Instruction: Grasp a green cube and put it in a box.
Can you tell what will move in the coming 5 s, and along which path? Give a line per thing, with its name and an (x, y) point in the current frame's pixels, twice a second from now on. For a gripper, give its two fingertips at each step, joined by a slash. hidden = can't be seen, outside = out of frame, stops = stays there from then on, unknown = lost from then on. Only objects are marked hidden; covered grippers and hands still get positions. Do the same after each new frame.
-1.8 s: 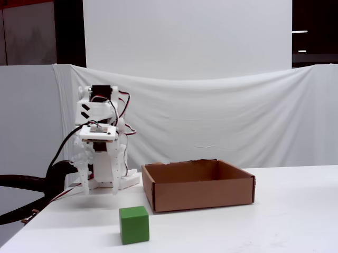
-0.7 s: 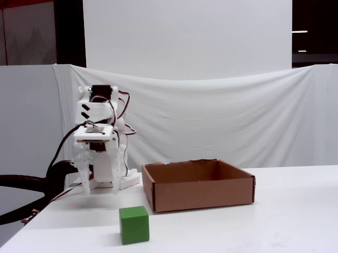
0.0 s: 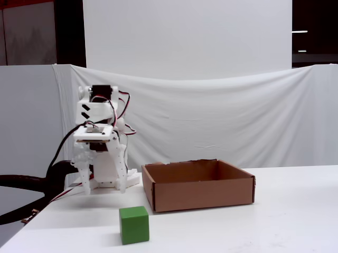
green cube: (134, 225) (134, 225) (134, 225) (134, 225) (134, 225) (134, 225) (134, 225) (134, 225) (132, 226) (137, 208) (149, 177)
gripper: (101, 196)/(114, 195) (102, 196)/(123, 194) (102, 196)/(114, 195) (101, 190)/(118, 189) (112, 183)/(135, 180) (117, 203)/(143, 200) (127, 223)/(152, 221) (129, 233)/(148, 232) (131, 238)/(139, 237) (129, 234)/(135, 234) (134, 188)/(140, 188)

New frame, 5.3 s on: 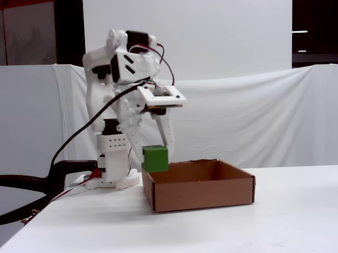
green cube: (155, 159) (162, 170) (170, 181) (173, 188) stops
gripper: (151, 165)/(157, 164) (172, 155)/(177, 154) (169, 182)/(174, 181) (172, 190)/(182, 188) (166, 177)/(181, 173) (150, 145)/(164, 140) (105, 174)/(109, 173) (103, 195)/(104, 195) (102, 194)/(102, 194) (102, 195)/(103, 195) (102, 196)/(111, 195)

